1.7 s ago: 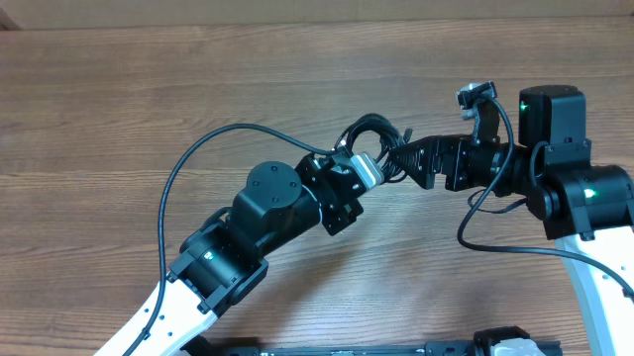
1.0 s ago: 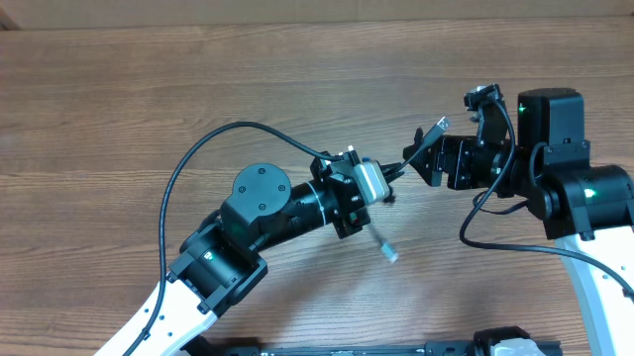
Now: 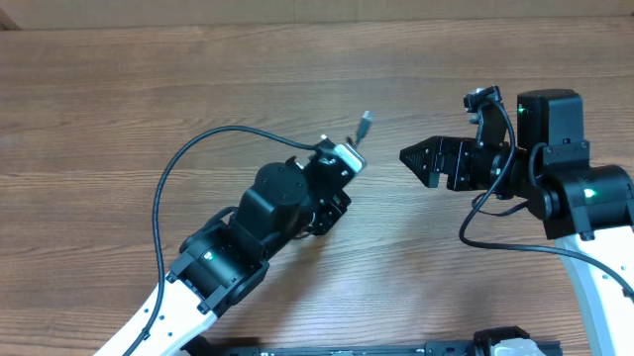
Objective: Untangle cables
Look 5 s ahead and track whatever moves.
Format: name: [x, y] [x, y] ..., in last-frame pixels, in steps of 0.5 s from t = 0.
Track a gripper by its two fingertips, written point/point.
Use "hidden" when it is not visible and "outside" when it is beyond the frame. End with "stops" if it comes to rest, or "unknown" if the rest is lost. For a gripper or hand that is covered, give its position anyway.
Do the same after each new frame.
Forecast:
tangled black cable bundle: [325, 194] [311, 209] [298, 224] [295, 227] stops
robot's left gripper: [346, 164]/[346, 164] [321, 180]/[327, 184] [293, 175]/[342, 197] [284, 179]/[334, 198] [297, 176]/[346, 195] [301, 182]/[346, 210] [308, 177]/[354, 203] [305, 202]/[351, 224] [287, 208]/[332, 227] [258, 216]/[306, 225] [235, 231]/[282, 234]
robot's right gripper: [404, 156]/[441, 156] [403, 157]/[442, 158] [402, 157]/[443, 158] [402, 159]/[443, 160] [402, 162]/[444, 164] [412, 174]/[458, 172] [414, 187]/[461, 188] [412, 190]/[459, 197] [409, 187]/[455, 196] stops

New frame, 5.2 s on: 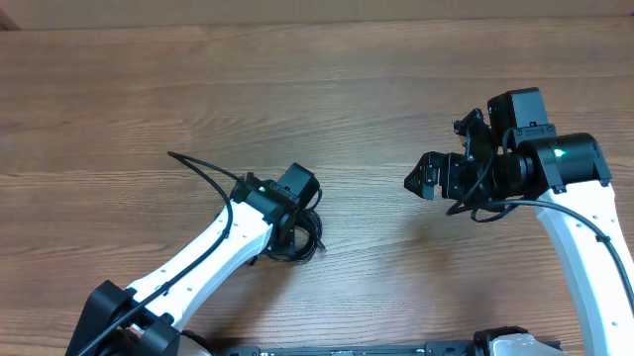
tangled black cable bundle: [292, 232] [293, 232] [294, 230] [298, 225] [303, 217] [319, 196] [347, 182] [385, 182] [399, 191] [405, 191] [408, 177]
robot's left gripper: [222, 241]/[269, 241] [229, 249]/[268, 245] [265, 229]/[297, 224] [270, 236]/[297, 233] [288, 231]/[289, 231] [304, 177]/[304, 177] [318, 172]/[318, 172] [373, 158]/[373, 158] [400, 174]/[400, 174] [393, 152]/[408, 194] [373, 148]/[410, 191]
robot's right gripper: [408, 185]/[454, 194] [398, 191]/[440, 192] [395, 192]/[435, 191] [396, 194]/[435, 193] [396, 193]/[434, 192] [399, 196]/[432, 195] [407, 191]/[441, 182] [405, 208]/[437, 185] [404, 207]/[417, 192] [412, 200]/[412, 199] [417, 175]/[418, 175]

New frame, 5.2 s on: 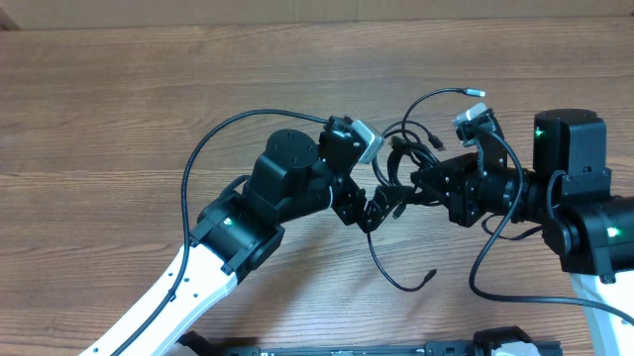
tangled black cable bundle: [410, 169] [418, 163] [413, 163] [401, 166] [400, 164] [400, 165] [396, 168] [395, 169] [396, 171] [397, 164] [399, 155]
robot's left gripper: [372, 148]/[410, 189] [365, 155]/[404, 194] [353, 154]/[395, 192] [357, 157]/[398, 197] [375, 167]/[392, 185] [387, 169]/[387, 169] [371, 150]/[410, 179] [378, 158]/[404, 173] [392, 165]/[393, 166] [383, 160]/[384, 160] [374, 149]/[374, 149]
robot's right gripper: [417, 175]/[417, 175] [428, 168]/[428, 168] [422, 166]/[423, 166] [407, 176]/[407, 176] [405, 177]/[405, 177] [404, 180]/[404, 179] [402, 185]/[402, 185] [400, 182]/[400, 181] [403, 181]/[403, 181] [409, 173]/[440, 160] [420, 190]/[455, 175]

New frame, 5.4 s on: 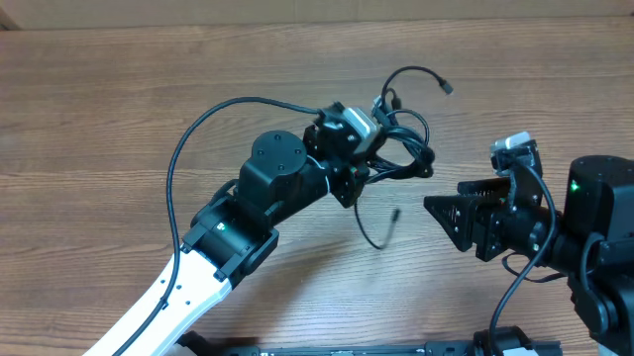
tangled black cable bundle: [400, 148] [411, 168] [410, 172] [404, 157] [397, 142] [397, 143] [402, 155] [403, 160] [393, 142] [392, 143] [395, 162]
robot's left gripper: [384, 137]/[384, 137] [398, 160]/[399, 160] [398, 163]/[398, 163] [394, 158]/[394, 159] [373, 134]/[374, 134] [378, 146]/[378, 146] [392, 157]/[393, 157] [386, 149]/[386, 149] [369, 130]/[369, 129] [368, 133]/[368, 133] [381, 150]/[381, 150]
robot's right gripper: [430, 201]/[456, 189] [431, 200]/[454, 187] [439, 193]/[441, 192] [433, 199]/[433, 199] [428, 214]/[428, 214] [416, 213]/[460, 183] [432, 197]/[452, 183] [437, 204]/[437, 204] [437, 213]/[437, 213] [419, 218]/[456, 193] [422, 209]/[469, 182]

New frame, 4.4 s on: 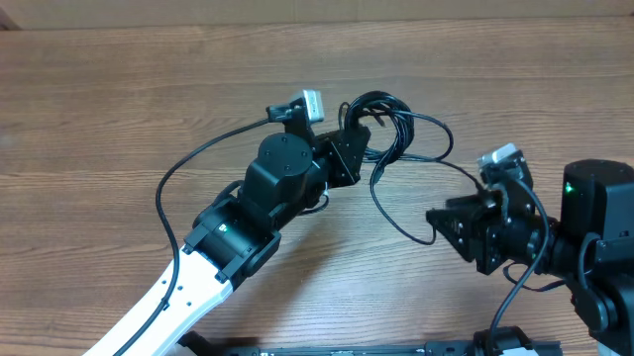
tangled black cable bundle: [391, 138] [392, 160] [405, 168] [411, 173] [408, 165] [402, 150] [382, 143] [375, 138] [367, 136] [380, 150] [394, 162]
robot's left gripper: [366, 131]/[366, 131] [376, 147]/[377, 147] [398, 152]/[398, 152] [400, 155]/[401, 155] [394, 146]/[394, 146] [385, 126]/[385, 126] [346, 137]/[346, 136] [342, 135]/[343, 135] [334, 131]/[334, 131] [353, 129]/[353, 129] [386, 145]/[387, 145]
robot's right gripper: [428, 216]/[447, 204] [421, 211]/[467, 183] [425, 206]/[463, 182] [437, 194]/[437, 194] [436, 196]/[436, 196] [434, 204]/[434, 204] [433, 206]/[433, 206] [442, 198]/[442, 198] [460, 185]/[467, 186] [438, 193]/[470, 186] [422, 209]/[448, 189]

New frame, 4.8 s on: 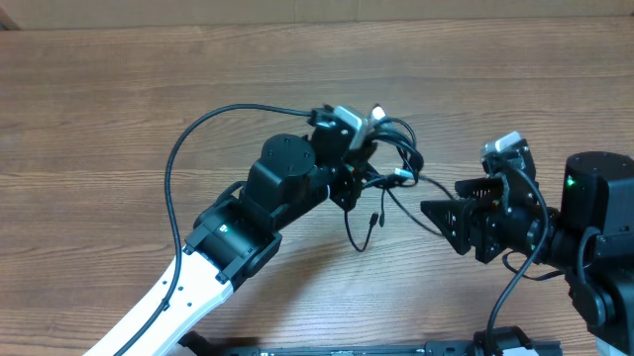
tangled black cable bundle: [392, 163] [395, 160] [398, 156] [399, 154] [397, 153] [399, 157] [402, 163] [399, 158] [393, 148] [397, 153] [402, 160]
robot's left gripper: [374, 144]/[374, 144] [393, 138]/[393, 138] [394, 140]/[394, 140] [380, 131]/[380, 131] [377, 134]/[377, 135] [386, 142]/[387, 142] [391, 143]/[391, 143] [388, 143]/[388, 143] [368, 127]/[368, 127] [388, 145]/[389, 145] [396, 154]/[396, 154]
robot's right gripper: [425, 206]/[453, 188] [419, 211]/[441, 190] [417, 199]/[428, 188] [422, 197]/[422, 197] [428, 188]/[478, 177] [416, 187]/[445, 169] [425, 180]/[428, 178] [426, 180]/[426, 180] [424, 203]/[424, 203] [422, 191]/[435, 179] [426, 180]/[426, 180]

